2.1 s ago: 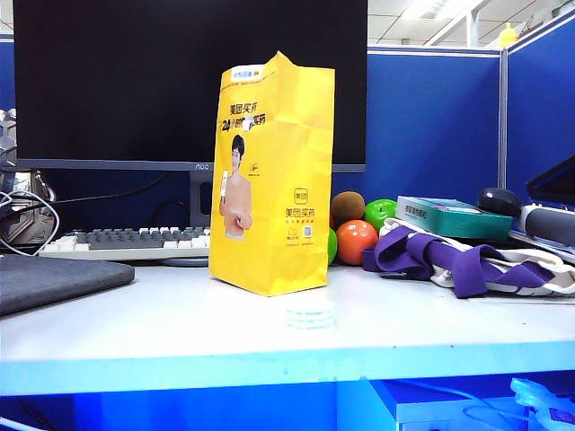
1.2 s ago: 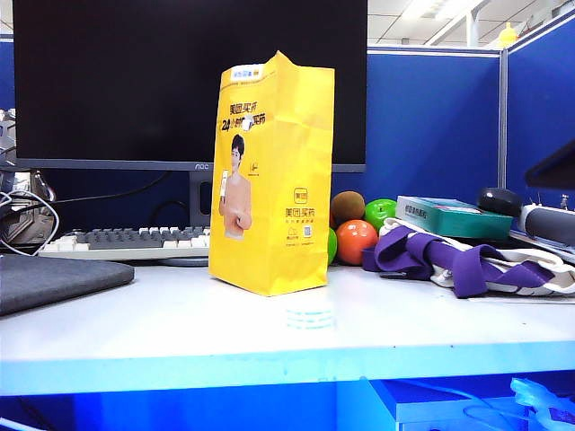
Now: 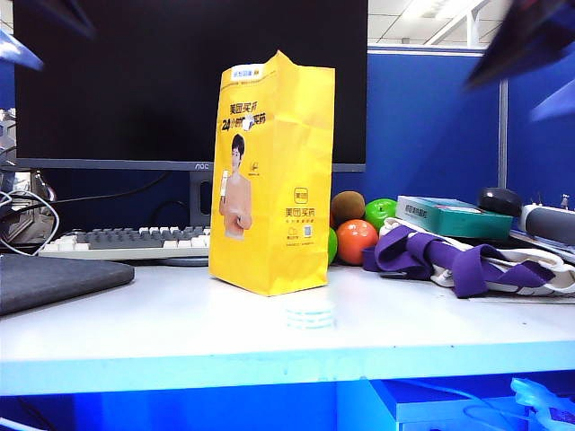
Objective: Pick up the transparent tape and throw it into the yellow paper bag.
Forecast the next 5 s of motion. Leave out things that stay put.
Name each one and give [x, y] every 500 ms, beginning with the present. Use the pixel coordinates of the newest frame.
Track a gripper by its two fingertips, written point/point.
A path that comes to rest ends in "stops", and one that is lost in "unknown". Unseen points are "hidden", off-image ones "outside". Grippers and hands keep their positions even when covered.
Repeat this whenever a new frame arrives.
roll of transparent tape: [311, 316] [311, 316] [311, 316] [311, 316] [311, 316] [311, 316] [300, 313] [133, 271] [117, 268] stops
robot's left gripper: [37, 63]/[87, 35] [84, 123]/[134, 94] [120, 155]/[170, 128] [119, 169]/[177, 152] [112, 184]/[167, 168] [116, 184]/[170, 165] [118, 183]/[171, 164] [118, 181]/[172, 163] [59, 22]/[122, 43] [37, 109]/[90, 114] [73, 175]/[119, 184]
robot's right gripper: [472, 83]/[542, 107] [377, 153]/[437, 186] [353, 244]/[418, 272] [289, 278]/[360, 282] [275, 293]/[343, 288] [272, 316]/[340, 309] [288, 327]/[329, 322] [280, 291]/[323, 291] [171, 177]/[233, 210] [168, 172]/[228, 206] [154, 141]/[213, 193]

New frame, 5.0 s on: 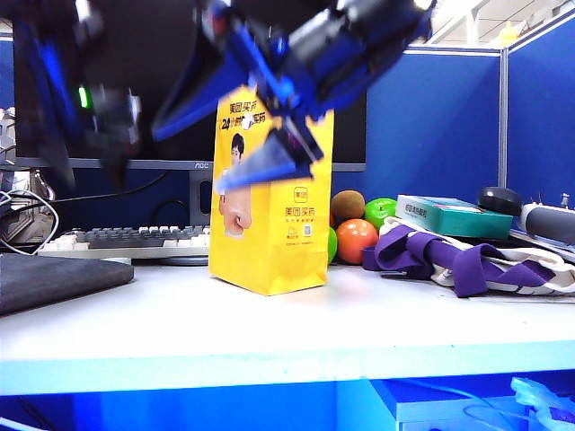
roll of transparent tape: [117, 268] [117, 268] [117, 268] [117, 268] [117, 268] [117, 268] [115, 267] [111, 261] [115, 192] hidden hidden
robot's left gripper: [74, 181]/[120, 190] [92, 246]/[136, 250] [96, 261]/[141, 265] [102, 263]/[145, 268] [102, 264]/[145, 270] [102, 268]/[145, 273] [110, 270]/[135, 274] [103, 268]/[127, 273] [112, 210]/[136, 211] [119, 80]/[143, 78] outside
robot's right gripper: [154, 136]/[213, 190] [156, 97]/[213, 157] [157, 99]/[215, 157] [159, 96]/[216, 151] [214, 142]/[274, 161] [218, 142]/[278, 159] [218, 142]/[278, 158] [217, 140]/[277, 156] [219, 142]/[278, 157] [262, 70]/[316, 89] outside/[337, 17]

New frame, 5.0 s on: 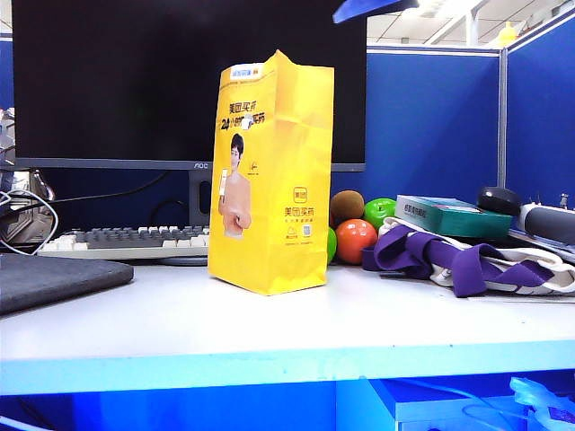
roll of transparent tape: hidden [249, 0] [265, 25] hidden hidden hidden hidden hidden hidden hidden hidden
robot's left gripper: outside outside [265, 31]/[282, 19] [254, 24]/outside outside outside outside outside outside outside outside
robot's right gripper: outside/[336, 17] outside outside outside outside outside outside outside outside outside [478, 11]/[555, 27]

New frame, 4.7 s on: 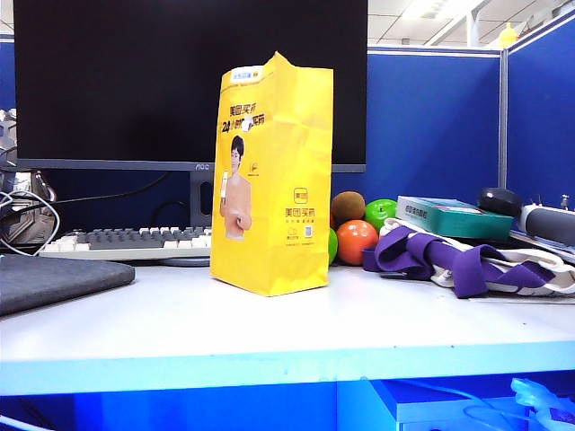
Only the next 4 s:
robot's right gripper: outside [480, 70]/[558, 83] [480, 63]/[558, 84] [550, 46]/outside outside outside outside outside outside

